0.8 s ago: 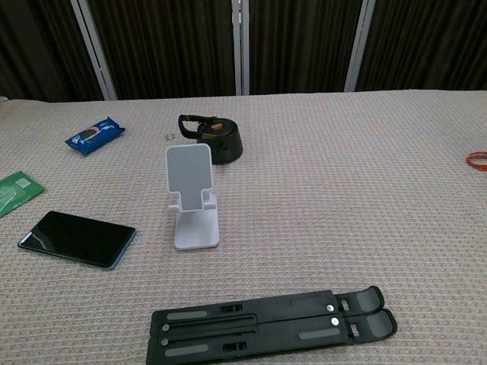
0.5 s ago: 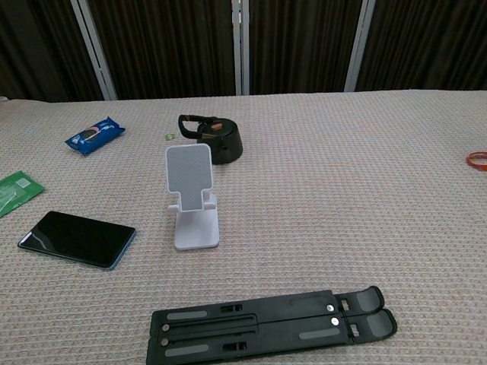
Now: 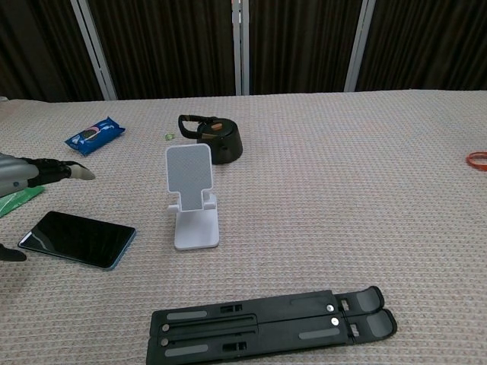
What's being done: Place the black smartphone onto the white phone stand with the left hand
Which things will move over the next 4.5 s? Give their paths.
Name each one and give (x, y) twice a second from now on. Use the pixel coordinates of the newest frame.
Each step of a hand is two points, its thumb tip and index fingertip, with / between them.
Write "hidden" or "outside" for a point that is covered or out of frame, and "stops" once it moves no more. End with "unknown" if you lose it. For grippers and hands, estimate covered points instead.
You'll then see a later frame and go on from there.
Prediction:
black smartphone: (78, 240) (78, 240) (68, 235) (78, 173) (143, 132) (164, 138) (175, 149) (179, 153) stops
left robot hand: (24, 257)/(94, 177) (45, 265)/(110, 204) (49, 258)/(98, 210) (59, 196)/(108, 149) (119, 138)/(178, 131) (140, 147)/(198, 152) (150, 160)/(208, 168) (154, 144)/(246, 151) outside outside

